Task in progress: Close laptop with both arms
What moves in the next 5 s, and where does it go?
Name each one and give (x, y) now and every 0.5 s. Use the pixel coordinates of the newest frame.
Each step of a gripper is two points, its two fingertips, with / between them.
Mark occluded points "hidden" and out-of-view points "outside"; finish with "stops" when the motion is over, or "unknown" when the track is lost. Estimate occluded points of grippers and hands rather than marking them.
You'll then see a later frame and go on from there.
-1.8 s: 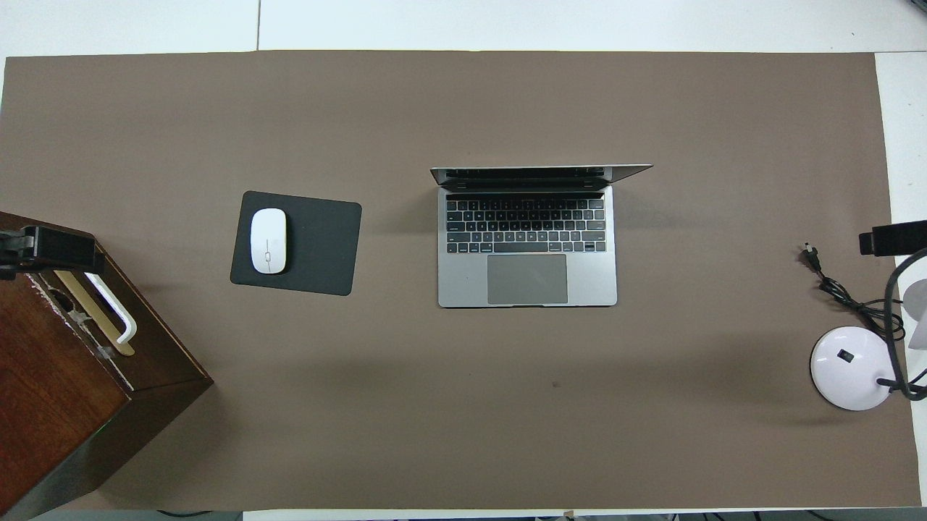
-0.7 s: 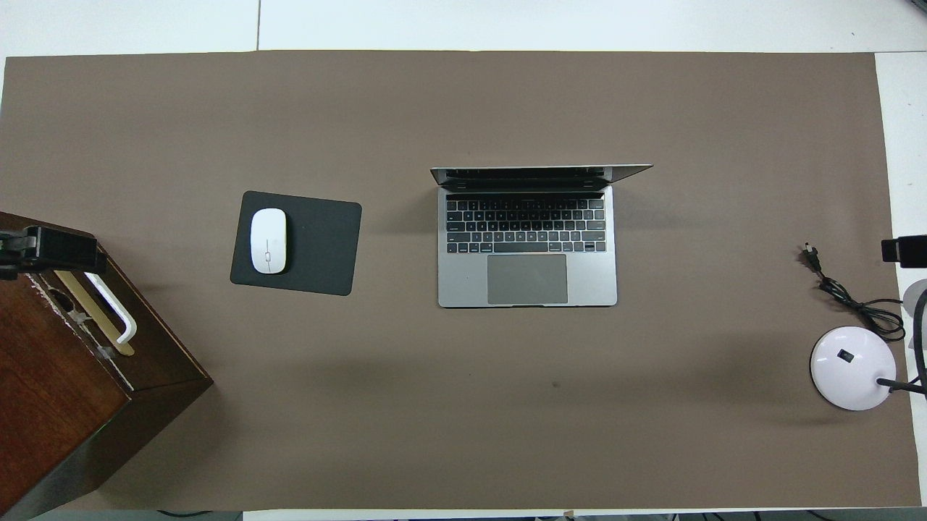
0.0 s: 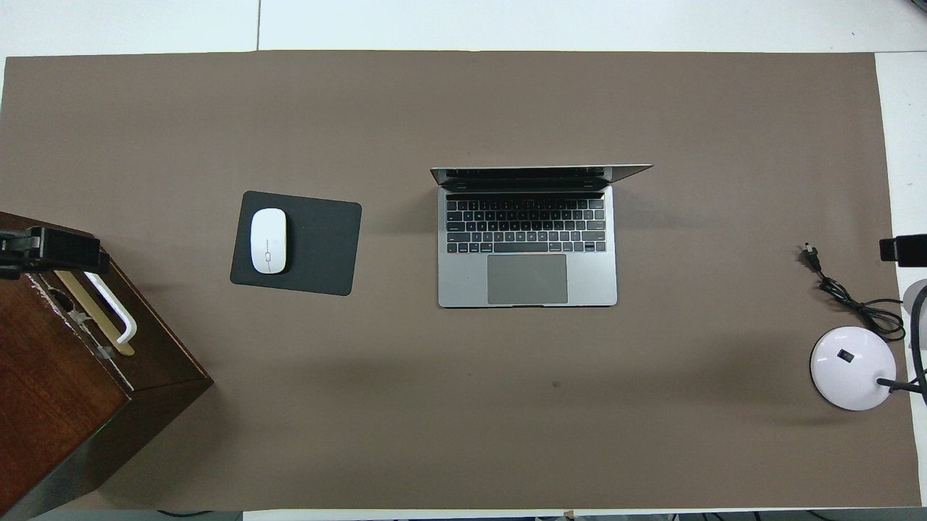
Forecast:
robot's left gripper: (99, 262)/(16, 268) (100, 262)/(17, 268) (101, 262)/(18, 268) (89, 266)/(53, 268) (85, 250)/(85, 250) (134, 220)/(133, 220) (232, 233)/(231, 233) (339, 263)/(339, 263) (419, 287)/(418, 287) (445, 284)/(444, 284) (451, 278)/(451, 277)
robot's right gripper: outside/(888, 248) outside/(885, 249) outside/(890, 249) outside/(890, 248) outside/(907, 246) outside (894, 207)/(893, 207) (794, 152)/(793, 152) (662, 134)/(662, 134) (602, 131)/(601, 131) (570, 137)/(569, 137)

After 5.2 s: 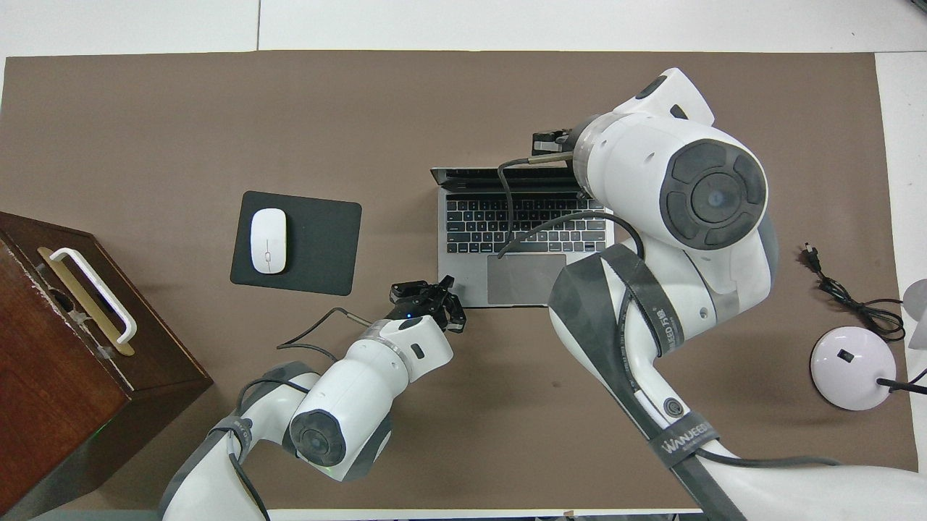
robot's right gripper: (569, 134)/(569, 134) (571, 134)/(570, 134) (570, 136)/(569, 136) (575, 144)/(574, 144) (573, 169)/(572, 168) (570, 195)/(569, 194) (572, 207)/(572, 207) (572, 215)/(571, 215) (571, 219)/(570, 219) stops

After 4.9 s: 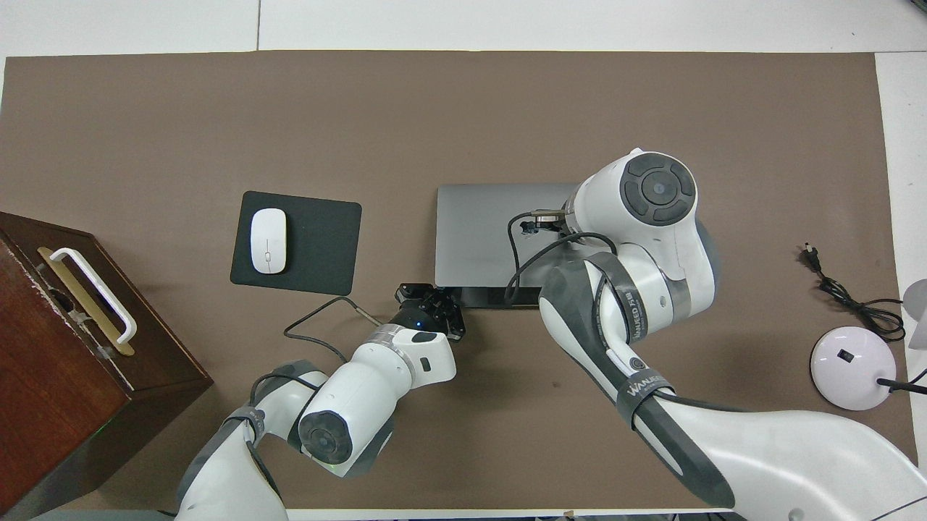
robot's left gripper: (453, 284)/(453, 284) (454, 284)/(453, 284) (454, 284)/(453, 284) (454, 284)/(453, 284) (453, 284)/(453, 284) (453, 284)/(453, 283) (454, 284)/(453, 283) (455, 289)/(455, 288) (451, 301)/(450, 301) (442, 314)/(442, 314) (423, 332)/(423, 331)
robot's right gripper: (567, 221)/(566, 221) (565, 221)/(565, 221) (563, 220)/(563, 220) (575, 225)/(574, 225) (618, 210)/(617, 210) (727, 206)/(727, 206) (843, 231)/(842, 231) (892, 235)/(850, 235) outside/(845, 225) outside/(848, 214) outside/(864, 207)

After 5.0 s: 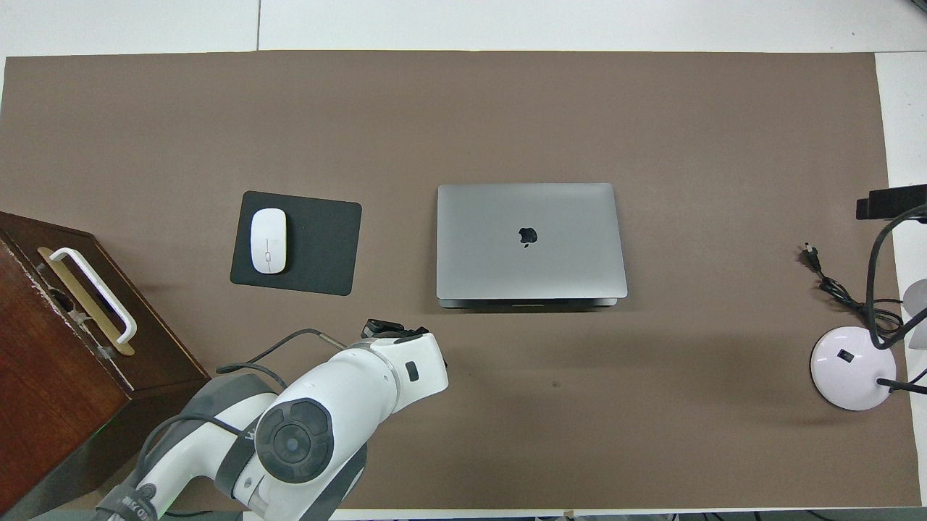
robot's left gripper: (424, 331)/(424, 331) (380, 323)/(379, 323) (290, 284)/(289, 284) (189, 242)/(168, 242) (147, 209)/(73, 216) (125, 203)/(51, 213) (128, 198)/(54, 207) (129, 200)/(54, 209) (115, 199)/(38, 208) stops
robot's right gripper: outside/(864, 207) outside/(865, 207) outside/(869, 217) outside/(870, 230) outside/(884, 249) stops

